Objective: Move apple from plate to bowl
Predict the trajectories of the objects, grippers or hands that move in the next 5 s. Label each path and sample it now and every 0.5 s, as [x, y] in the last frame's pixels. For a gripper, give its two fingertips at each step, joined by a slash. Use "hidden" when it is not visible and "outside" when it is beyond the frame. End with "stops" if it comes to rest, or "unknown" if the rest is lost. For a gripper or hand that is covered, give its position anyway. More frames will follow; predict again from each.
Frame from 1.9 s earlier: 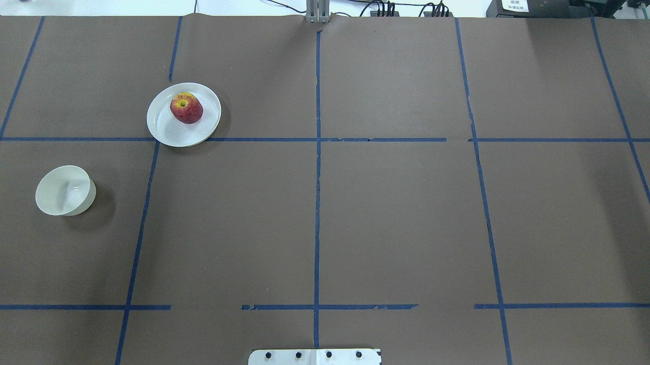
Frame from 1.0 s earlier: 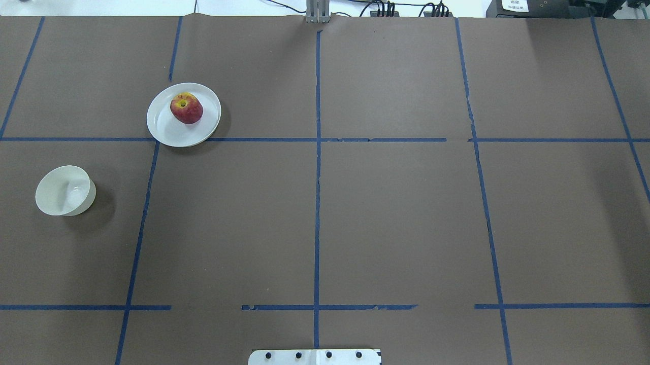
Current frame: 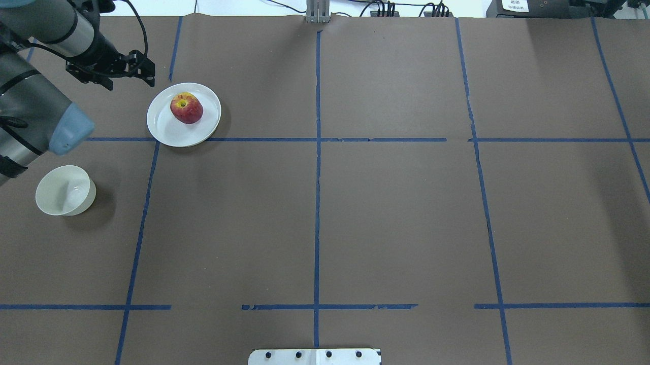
red apple: [187, 107] [187, 107] [187, 107] [187, 107] [186, 107] [169, 103] [127, 102] [96, 127] [65, 152] [44, 173] [58, 178]
robot's left gripper: [112, 86]/[150, 83] [151, 94]/[186, 90] [161, 99]/[195, 95] [166, 108]/[199, 104] [170, 115]/[202, 111] [168, 107]/[193, 103] [107, 110]/[134, 107] [13, 161]/[43, 162] [14, 170]/[43, 167] [36, 181]/[64, 177] [51, 185]/[79, 181]

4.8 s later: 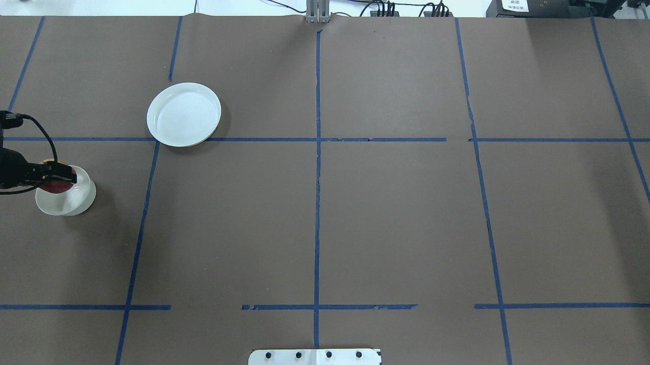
red apple: [56, 176] [61, 181] [64, 187] stops
robot's left gripper: [47, 183]/[75, 180] [51, 188]/[79, 184] [52, 190]/[80, 187] [50, 188]/[85, 185] [27, 174]/[64, 171] outside outside outside outside outside outside

